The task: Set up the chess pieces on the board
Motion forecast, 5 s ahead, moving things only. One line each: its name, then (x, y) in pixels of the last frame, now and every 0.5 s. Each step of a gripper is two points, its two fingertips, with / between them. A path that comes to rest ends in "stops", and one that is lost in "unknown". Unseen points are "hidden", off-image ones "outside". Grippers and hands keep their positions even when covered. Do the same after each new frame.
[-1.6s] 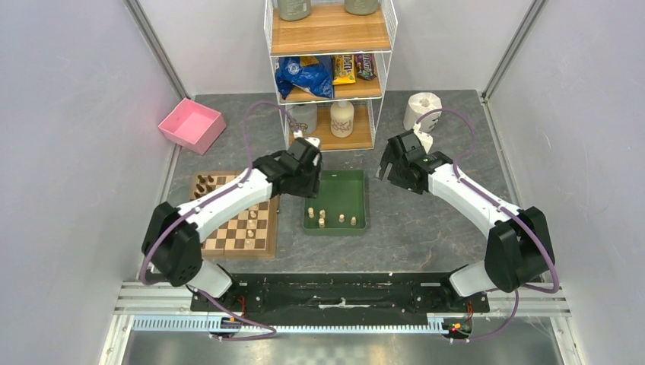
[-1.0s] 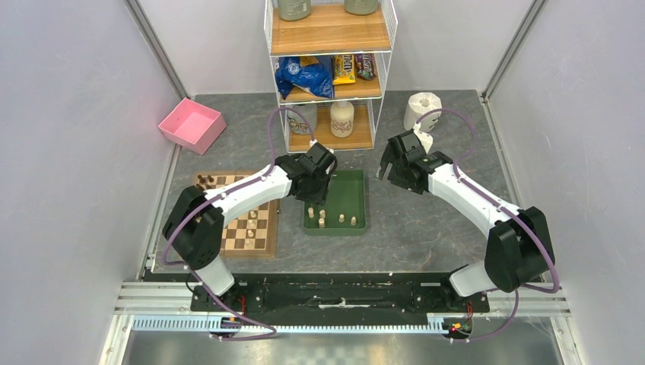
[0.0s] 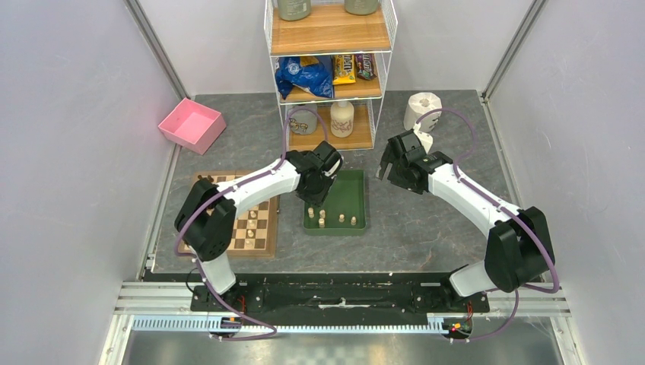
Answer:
light wooden chess piece: (310, 212) (310, 212) (310, 212) (311, 207) (309, 196) (278, 196) (265, 203) stops
robot's left gripper: (311, 202)/(318, 206) (310, 207)/(317, 212) (311, 208)/(315, 211) (311, 209)/(313, 210) (310, 193)/(313, 194) (277, 188)/(280, 188) (263, 203)/(265, 203) (264, 200)/(267, 200) (263, 201)/(266, 201) (260, 201)/(269, 201) (257, 195)/(272, 195)

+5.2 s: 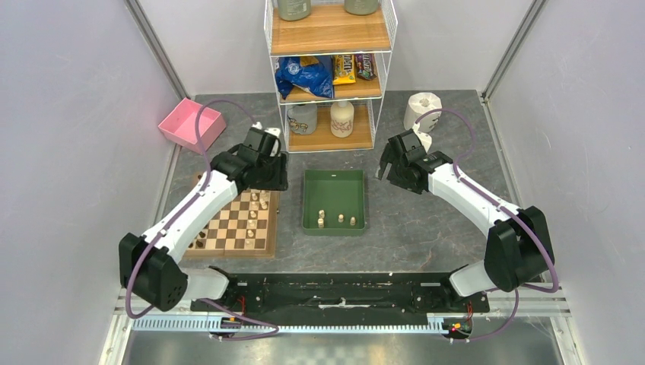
light wooden chess piece: (321, 222) (321, 222) (321, 222) (321, 222) (321, 222) (321, 221) (299, 218) (271, 215) (265, 216) stops
robot's left gripper: (272, 185)/(288, 186) (314, 216)/(328, 220) (315, 219)/(327, 222) (319, 219)/(325, 220) (320, 219)/(325, 220) (321, 221)/(324, 221) (319, 208)/(322, 208) (271, 210)/(274, 210) (266, 208)/(269, 207) stops

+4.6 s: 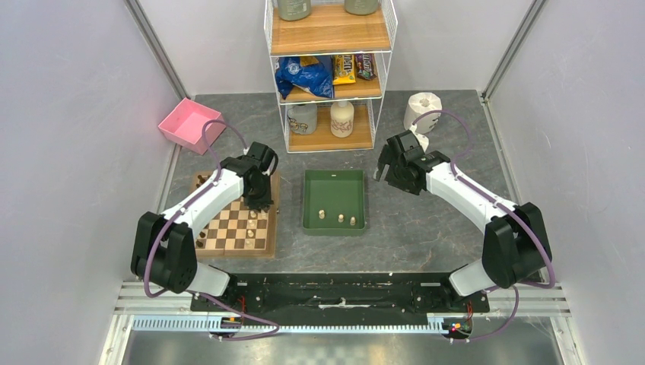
light wooden chess piece: (353, 221) (353, 221) (353, 221) (353, 221) (353, 221) (353, 221) (353, 221) (353, 221) (353, 221) (352, 219) (340, 216)
robot's left gripper: (263, 210)/(266, 210) (262, 208)/(265, 208) (258, 210)/(265, 210) (256, 198)/(268, 197) (310, 198)/(321, 201) (333, 206)/(343, 210) (349, 212)/(358, 216) (352, 215)/(359, 218) (352, 217)/(357, 219) (353, 218)/(355, 219) (351, 200)/(353, 201)

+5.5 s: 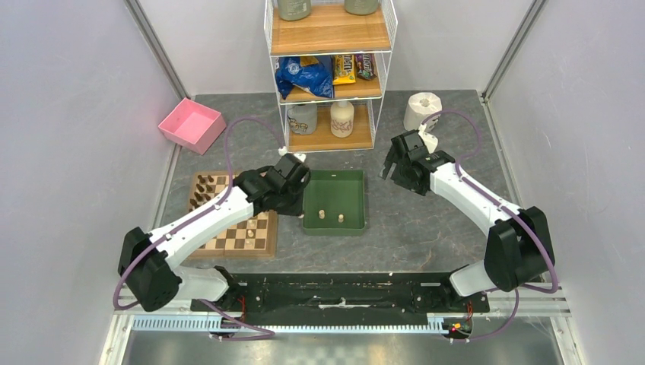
light wooden chess piece: (300, 215) (269, 223) (263, 225) stops
robot's left gripper: (299, 211)/(301, 211) (267, 219)/(269, 219) (262, 221)/(264, 221) (261, 220)/(263, 219) (260, 220)/(262, 220) (257, 220)/(264, 219) (255, 208)/(270, 205) (307, 201)/(323, 202) (315, 209)/(329, 212) (318, 211)/(326, 212) (322, 210)/(322, 210)

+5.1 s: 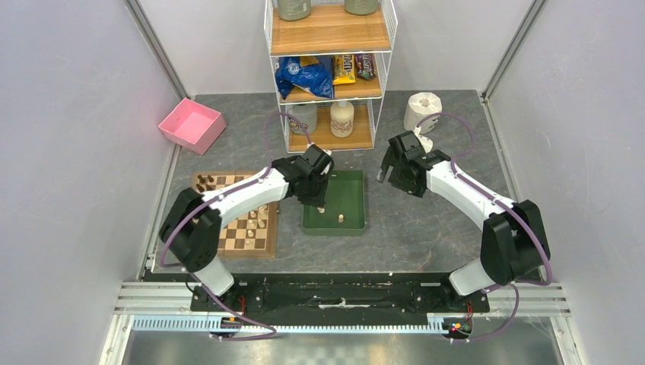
light wooden chess piece: (321, 209) (289, 223) (266, 231) (259, 232) stops
robot's left gripper: (322, 205)/(322, 205) (296, 208)/(296, 208) (264, 227)/(264, 227) (261, 229)/(261, 229) (260, 229)/(260, 229) (260, 229)/(260, 229) (256, 229)/(263, 228) (266, 199)/(278, 196) (318, 196)/(332, 198) (335, 200)/(349, 203) (337, 208)/(349, 211)

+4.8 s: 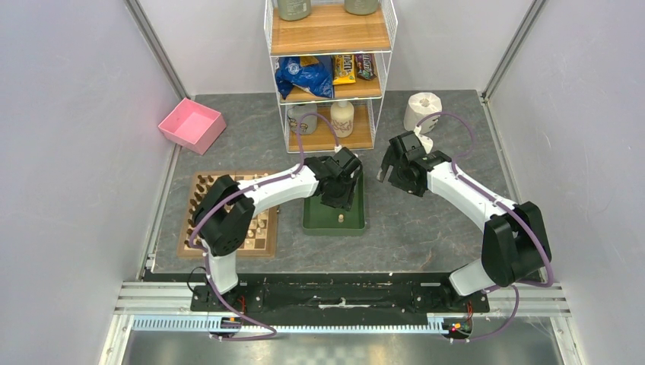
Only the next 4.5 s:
light wooden chess piece: (341, 218) (341, 218) (340, 218) (340, 218) hidden hidden (271, 238) (264, 241) stops
robot's left gripper: (337, 206)/(349, 209) (336, 212)/(347, 215) (338, 215)/(344, 217) (339, 214)/(339, 214) (322, 198)/(322, 198) (282, 226)/(282, 226) (269, 235)/(269, 235) (263, 238)/(263, 238) stops

